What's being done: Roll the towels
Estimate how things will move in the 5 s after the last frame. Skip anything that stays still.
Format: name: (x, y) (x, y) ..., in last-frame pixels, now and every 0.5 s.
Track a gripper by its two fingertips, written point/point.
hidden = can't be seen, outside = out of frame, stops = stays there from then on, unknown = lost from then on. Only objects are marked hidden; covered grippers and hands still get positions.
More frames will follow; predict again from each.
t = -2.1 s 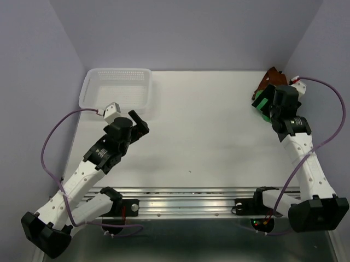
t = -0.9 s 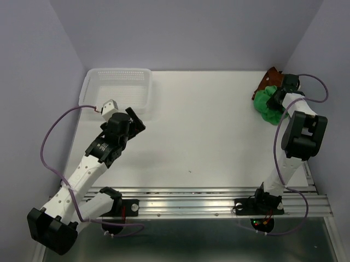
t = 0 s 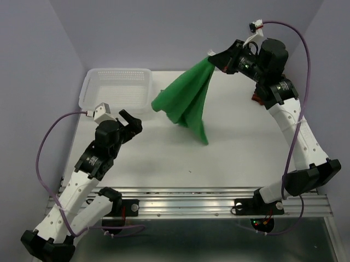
green towel: (186, 99) (197, 137) stops
robot's left gripper: (124, 129)/(139, 120) (128, 137)/(144, 128) (137, 150)/(152, 141) (140, 146)/(151, 135) (150, 140)/(150, 140) (148, 137)/(148, 137) (147, 138)/(147, 138) (147, 139)/(147, 139) (146, 144)/(152, 140) (148, 142)/(154, 136) (154, 136)/(154, 136)
robot's right gripper: (210, 56)/(210, 56) (244, 115)/(253, 126) (227, 117)/(245, 121) (215, 122)/(233, 121) (204, 128)/(221, 122) (198, 129)/(212, 118) (204, 136)/(216, 123) (207, 131)/(216, 121) (209, 128)/(209, 128) (207, 127)/(207, 127) (216, 120)/(216, 120)

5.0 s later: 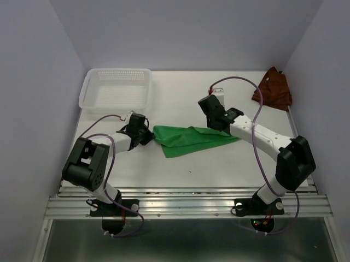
green towel: (198, 139) (193, 135) (224, 132) (211, 152) (206, 147) (208, 131) (208, 124) (209, 128) (208, 131) stops
robot's left gripper: (154, 136)/(154, 136) (141, 112)/(141, 112) (126, 105)/(126, 105) (132, 109)/(132, 109) (150, 122)/(150, 122) (159, 98)/(159, 98) (159, 96)/(159, 96) (157, 110)/(157, 110) (157, 113)/(157, 113) (157, 125)/(157, 125) (157, 131)/(157, 131)
robot's right gripper: (216, 120)/(216, 120) (255, 103)/(255, 103) (302, 110)/(302, 110) (298, 118)/(298, 118) (261, 119)/(261, 119) (260, 105)/(260, 105) (259, 98)/(259, 98) (260, 109)/(260, 109) (262, 116)/(262, 116) (261, 127)/(261, 127) (259, 134)/(260, 135)

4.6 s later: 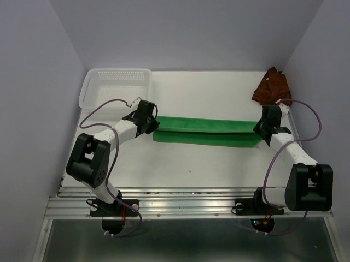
green towel: (208, 132) (208, 132) (208, 132) (208, 132) (208, 132) (208, 132) (208, 132) (208, 132) (208, 132) (212, 131) (220, 130)
robot's left gripper: (157, 126)/(157, 126) (157, 131)/(158, 131) (146, 138)/(155, 131) (158, 127)/(174, 119) (157, 135)/(171, 128) (155, 135)/(169, 127) (144, 131)/(159, 122) (140, 138)/(154, 130) (149, 134)/(153, 132) (156, 135)/(157, 134) (164, 136)/(165, 135)
robot's right gripper: (261, 129)/(261, 129) (258, 135)/(261, 137) (259, 135)/(275, 146) (251, 122)/(267, 133) (245, 131)/(259, 142) (251, 123)/(267, 133) (258, 131)/(274, 140) (257, 131)/(268, 137) (260, 133)/(263, 134) (263, 132)/(263, 132) (279, 115)/(279, 115)

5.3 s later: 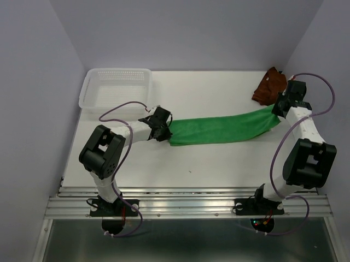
green towel: (225, 128) (213, 130) (207, 130) (201, 131) (200, 131) (200, 131) (198, 131) stops
robot's left gripper: (168, 138)/(169, 137) (170, 138)/(171, 137) (170, 137)/(171, 137) (170, 137)/(171, 136) (170, 137)/(171, 137) (170, 137)/(171, 137) (170, 137)/(171, 136) (170, 137)/(171, 137) (167, 136)/(170, 134) (156, 137)/(167, 131) (160, 130)/(176, 123)
robot's right gripper: (277, 112)/(277, 112) (251, 109)/(252, 109) (222, 111)/(223, 111) (201, 113)/(201, 113) (193, 113)/(193, 113) (186, 117)/(186, 117) (180, 120)/(180, 120) (177, 121)/(177, 121) (171, 124)/(174, 124) (163, 125)/(178, 124) (189, 114)/(205, 117)

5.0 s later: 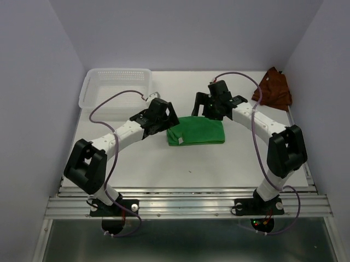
green towel: (196, 131) (196, 131) (195, 131) (194, 131) (187, 135) (183, 135) stops
robot's left gripper: (163, 128)/(178, 121) (174, 125)/(190, 122) (171, 131)/(187, 128) (177, 117)/(192, 116) (191, 111)/(204, 115) (193, 114)/(206, 117) (194, 113)/(207, 116) (170, 98)/(187, 96) (157, 157)/(172, 150) (166, 162)/(179, 153) (169, 159)/(175, 155)
robot's right gripper: (191, 115)/(208, 119) (199, 130)/(215, 133) (202, 118)/(217, 121) (204, 132)/(220, 136) (191, 144)/(206, 149) (179, 149)/(195, 154) (176, 143)/(193, 141) (194, 126)/(212, 115) (195, 111)/(199, 90) (194, 155)/(189, 136) (190, 162)/(185, 143)

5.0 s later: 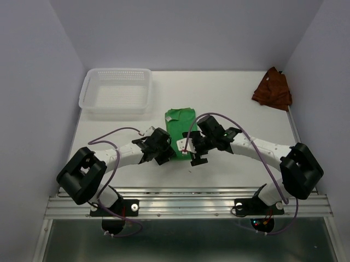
robot's left gripper: (168, 159)/(175, 154) (173, 157)/(173, 157) (174, 155)/(174, 155) (172, 156)/(172, 156) (166, 157)/(174, 149) (160, 155)/(170, 146) (160, 152)/(171, 142) (162, 153)/(174, 145) (162, 152)/(172, 145) (170, 146)/(171, 145) (171, 149)/(173, 148)
robot's right gripper: (190, 162)/(185, 144) (190, 164)/(184, 147) (189, 167)/(185, 154) (183, 157)/(183, 157) (181, 156)/(181, 156) (179, 151)/(179, 151) (179, 146)/(179, 145) (182, 146)/(182, 146) (181, 148)/(181, 144) (183, 148)/(182, 135) (189, 158)/(184, 143)

